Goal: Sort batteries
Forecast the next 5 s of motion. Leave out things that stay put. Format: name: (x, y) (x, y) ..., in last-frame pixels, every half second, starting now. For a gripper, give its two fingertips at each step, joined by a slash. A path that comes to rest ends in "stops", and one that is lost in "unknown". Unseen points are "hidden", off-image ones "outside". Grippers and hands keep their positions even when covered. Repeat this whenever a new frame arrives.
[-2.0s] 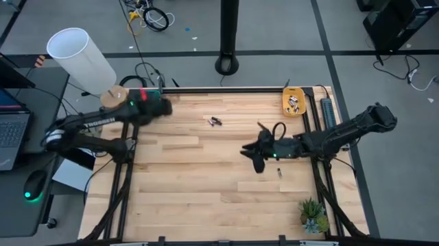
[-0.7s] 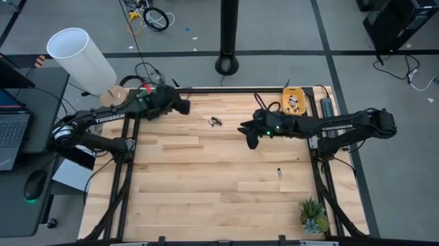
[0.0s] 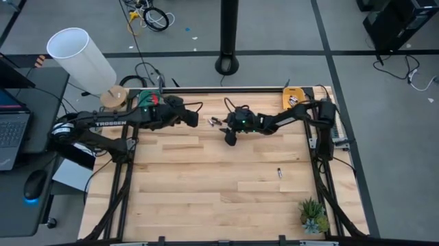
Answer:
black and copper battery: (217, 123) (217, 123) (217, 123) (216, 125) (218, 115) (219, 104) (219, 102) (219, 101) hidden hidden hidden
robot's left gripper: (187, 111)/(193, 112) (188, 116)/(194, 118) (188, 115)/(194, 117) (190, 119)/(195, 121) (204, 110)/(209, 110) (215, 88)/(217, 87) (223, 89)/(226, 89) (221, 86)/(224, 86) (224, 93)/(225, 93) (197, 85)/(199, 85) (138, 99)/(141, 98)
robot's right gripper: (220, 130)/(223, 122) (215, 128)/(218, 122) (219, 129)/(220, 126) (219, 133)/(219, 131) (220, 126)/(221, 124) (222, 107)/(223, 105) (221, 105)/(222, 103) (223, 103)/(223, 101) (222, 101)/(223, 98) (228, 114)/(231, 106) (226, 114)/(229, 107)

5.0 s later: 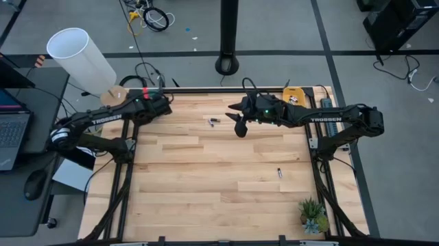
robot's left gripper: (138, 99)/(141, 98) (140, 104)/(148, 104) (191, 106)/(197, 110) (201, 118)/(207, 121) (198, 120)/(204, 123) (186, 112)/(192, 115) (185, 111)/(192, 114) (208, 122)/(211, 127) (214, 118)/(216, 124) (214, 118)/(214, 124) (213, 122)/(214, 123)
robot's right gripper: (226, 114)/(229, 107) (226, 118)/(228, 111) (236, 134)/(239, 127) (226, 127)/(228, 121) (217, 123)/(219, 117) (220, 123)/(221, 118) (221, 122)/(222, 117) (227, 106)/(228, 102) (233, 115)/(235, 110) (241, 122)/(244, 117) (241, 121)/(244, 117)

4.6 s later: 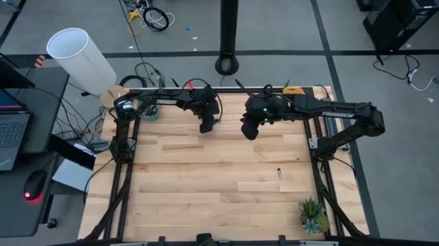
black and copper battery: (217, 120) (217, 120) (218, 120) (223, 122) (226, 128) hidden hidden hidden hidden (150, 107) (150, 107)
robot's left gripper: (214, 119)/(214, 124) (214, 122)/(214, 123) (215, 120)/(215, 121) (219, 123)/(220, 124) (218, 128)/(219, 130) (172, 106)/(174, 107) (144, 101)/(146, 102) (144, 100)/(146, 102) (145, 101)/(147, 103) (145, 101)/(148, 104) (155, 102)/(160, 106)
robot's right gripper: (241, 121)/(244, 117) (241, 121)/(244, 117) (239, 125)/(242, 121) (239, 134)/(240, 126) (235, 127)/(237, 119) (236, 124)/(238, 118) (235, 124)/(237, 118) (234, 123)/(236, 117) (234, 123)/(236, 117) (234, 125)/(236, 118) (248, 146)/(250, 141)

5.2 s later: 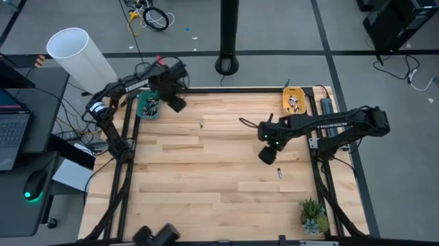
silver and purple battery: (279, 173) (279, 173) hidden hidden hidden hidden hidden hidden (266, 107) hidden hidden
robot's left gripper: (167, 102)/(171, 106) (191, 107)/(194, 111) (190, 108)/(194, 113) (190, 108)/(193, 113) (192, 109)/(195, 114) (197, 112)/(200, 117) (210, 119)/(213, 124) (196, 119)/(200, 124) (195, 117)/(199, 121) (194, 119)/(197, 124) (176, 117)/(180, 122)
robot's right gripper: (264, 156)/(268, 151) (277, 172)/(281, 169) (280, 177)/(285, 174) (282, 173)/(283, 172) (277, 168)/(277, 168) (274, 150)/(275, 150) (289, 106)/(290, 106) (288, 103)/(294, 101) (269, 107)/(273, 105) (260, 110)/(264, 106) (264, 115)/(267, 110)

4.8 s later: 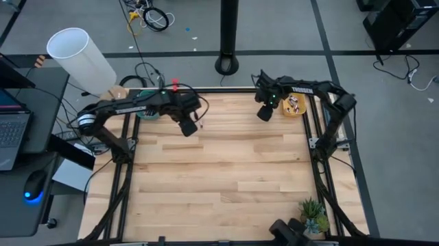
robot's left gripper: (185, 116)/(188, 121) (171, 119)/(175, 123) (170, 117)/(175, 121) (175, 114)/(180, 118) (175, 115)/(180, 118) (172, 123)/(177, 127) (190, 126)/(195, 128) (197, 120)/(205, 122) (199, 123)/(206, 125) (202, 127)/(203, 127) (205, 126)/(205, 126)
robot's right gripper: (265, 113)/(268, 109) (264, 115)/(265, 114) (266, 111)/(266, 111) (289, 99)/(292, 97) (265, 107)/(270, 102) (223, 117)/(226, 113) (219, 107)/(223, 102) (237, 98)/(240, 93) (239, 99)/(242, 95) (245, 101)/(247, 97) (246, 130)/(248, 126)

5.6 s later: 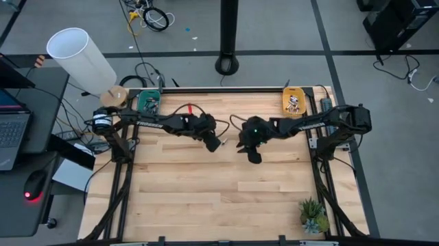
silver and purple battery: (224, 141) (235, 149) hidden hidden hidden hidden hidden (292, 108) hidden (292, 108) (292, 108)
robot's left gripper: (212, 133)/(214, 135) (200, 128)/(203, 130) (192, 122)/(195, 123) (192, 121)/(194, 123) (193, 118)/(195, 120) (203, 116)/(205, 119) (194, 118)/(196, 121) (181, 115)/(183, 118) (181, 121)/(182, 123) (178, 124)/(179, 126) (172, 122)/(173, 123)
robot's right gripper: (238, 152)/(237, 147) (239, 151)/(237, 146) (242, 158)/(241, 155) (241, 149)/(240, 148) (253, 133)/(253, 132) (293, 102)/(294, 101) (291, 103)/(295, 99) (266, 99)/(269, 97) (273, 106)/(274, 106) (274, 113)/(274, 113) (277, 117)/(277, 117)

